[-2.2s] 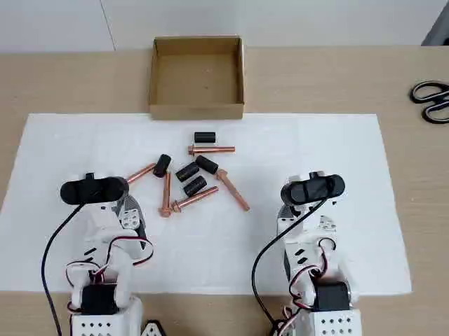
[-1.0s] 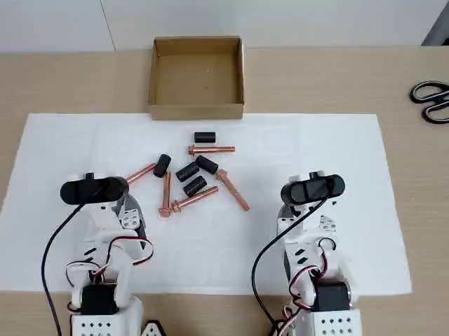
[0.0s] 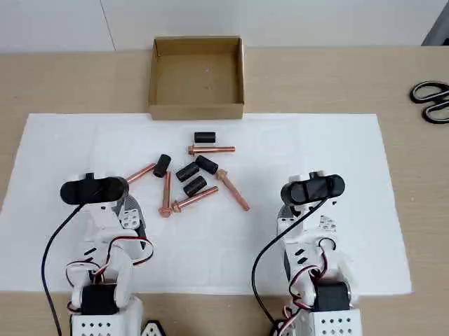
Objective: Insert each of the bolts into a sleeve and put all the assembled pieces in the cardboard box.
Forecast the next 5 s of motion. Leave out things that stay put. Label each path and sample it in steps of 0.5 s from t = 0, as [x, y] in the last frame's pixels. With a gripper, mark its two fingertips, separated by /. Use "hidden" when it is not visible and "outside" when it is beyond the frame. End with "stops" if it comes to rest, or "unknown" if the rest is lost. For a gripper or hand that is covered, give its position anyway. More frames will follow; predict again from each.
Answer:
left gripper: [116, 190]/[122, 190] [116, 190]/[122, 190] [115, 187]/[121, 187] [113, 182]/[119, 182] [110, 174]/[117, 174] [108, 158]/[113, 156] [97, 158]/[103, 155] [92, 158]/[98, 155] stops
right gripper: [292, 197]/[297, 196] [287, 198]/[292, 197] [274, 185]/[280, 183] [260, 170]/[266, 167] [246, 154]/[253, 148] [223, 145]/[233, 130] [203, 148]/[213, 129] [200, 149]/[210, 130] [198, 151]/[207, 132] [203, 151]/[210, 132] [203, 147]/[208, 134]

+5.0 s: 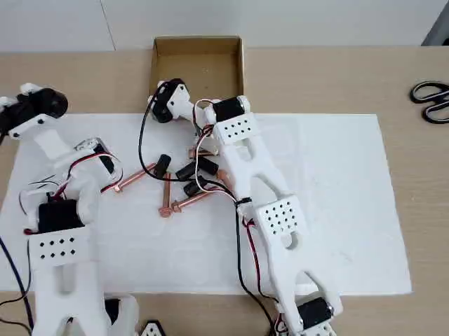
black sleeve: hidden hidden hidden hidden hidden [300, 176] [304, 193] stops
copper bolt: [135, 177] [135, 177] [135, 177] [135, 177] [135, 177] [135, 177] [135, 177] [135, 177] [135, 177] [136, 176] [126, 149]
left gripper: [94, 155]/[100, 152] [92, 154]/[98, 151] [122, 168]/[140, 168] [119, 163]/[144, 164] [121, 158]/[147, 159] [115, 169]/[138, 172] [119, 168]/[137, 181] [124, 172]/[136, 188] [124, 171]/[134, 185] [125, 175]/[132, 188] [116, 149]/[122, 160]
right gripper: [203, 147]/[208, 134] [206, 134]/[213, 123] [209, 123]/[217, 112] [268, 123]/[281, 118] [279, 145]/[292, 141] [294, 179]/[308, 176] [297, 196]/[311, 193] stops

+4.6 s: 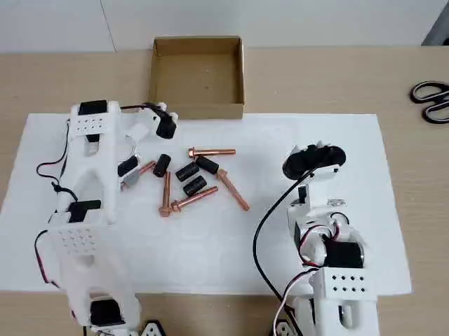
copper bolt: [136, 175] [123, 142] [123, 163] [128, 184] [138, 193] [139, 196] stops
left gripper: [126, 175]/[132, 186] [114, 143]/[120, 153] [112, 160]/[113, 171] [118, 181]/[119, 192] [124, 188]/[126, 200] [119, 166]/[134, 171] [117, 158]/[141, 156] [126, 201]/[141, 190] [129, 214]/[139, 200] [126, 210]/[136, 195] [123, 207]/[133, 190]

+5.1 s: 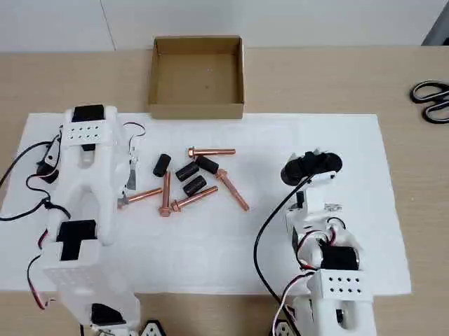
black sleeve: [302, 200] [302, 200] [302, 200] [302, 200] [297, 200] [269, 192] [259, 153] [250, 157] [241, 161] stops
copper bolt: [140, 197] [140, 197] [140, 197] [142, 199] [135, 170] [121, 144] [112, 128] [153, 128] [195, 128] [212, 129] [213, 129]
left gripper: [122, 207]/[132, 189] [122, 207]/[134, 188] [125, 208]/[135, 192] [128, 204]/[135, 193] [120, 169]/[127, 161] [113, 143]/[123, 137] [108, 134]/[123, 131] [147, 131]/[165, 129] [186, 128]/[207, 127] [202, 128]/[225, 127] [204, 129]/[227, 129]
right gripper: [295, 202]/[309, 199] [295, 202]/[309, 199] [295, 202]/[309, 199] [295, 202]/[309, 199] [291, 202]/[304, 198] [262, 196]/[276, 190] [250, 159]/[266, 152] [241, 162]/[257, 153] [232, 165]/[248, 153] [229, 167]/[244, 153] [229, 167]/[244, 153]

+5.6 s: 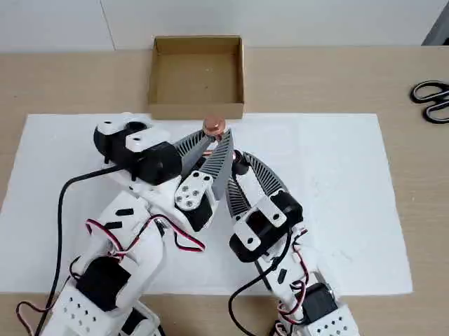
black sleeve: [239, 162] [239, 162] [239, 162] [239, 164] [264, 169] hidden hidden hidden hidden hidden hidden
copper bolt: [215, 130] [220, 135] [222, 148] [238, 160] [268, 164] [295, 161] hidden hidden hidden hidden hidden
left gripper: [206, 131]/[229, 130] [212, 137]/[234, 136] [214, 147]/[238, 148] [194, 126]/[239, 146] [116, 126]/[124, 127] [80, 147]/[86, 147] [81, 152]/[87, 152] [89, 160]/[94, 159] [89, 160]/[94, 159] [89, 160]/[94, 160] [85, 162]/[91, 162]
right gripper: [229, 167]/[244, 153] [229, 167]/[244, 153] [229, 167]/[244, 153] [229, 167]/[245, 154] [261, 171]/[277, 162] [286, 153]/[301, 147] [269, 88]/[283, 82] [237, 54]/[250, 49] [210, 67]/[222, 62] [207, 81]/[221, 75] [200, 93]/[216, 90]

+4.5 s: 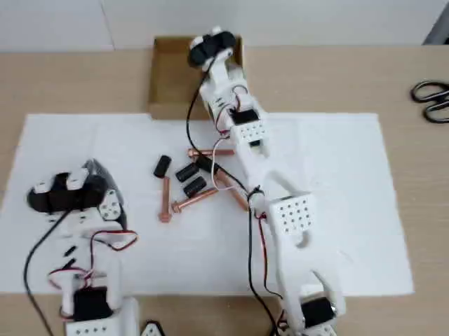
left gripper: [89, 160]/[94, 160] [85, 162]/[91, 162] [81, 164]/[87, 163] [47, 181]/[53, 179] [21, 195]/[26, 192] [19, 196]/[25, 193] [19, 196]/[25, 193] [76, 182]/[82, 181] [86, 179]/[92, 178] [103, 178]/[109, 178] [111, 176]/[117, 176]
right gripper: [207, 81]/[221, 75] [200, 93]/[216, 90] [194, 105]/[211, 104] [166, 136]/[185, 139] [154, 159]/[173, 164] [160, 162]/[174, 166] [177, 147]/[190, 150] [181, 133]/[194, 133] [182, 131]/[195, 129] [195, 141]/[209, 138] [213, 150]/[228, 146]

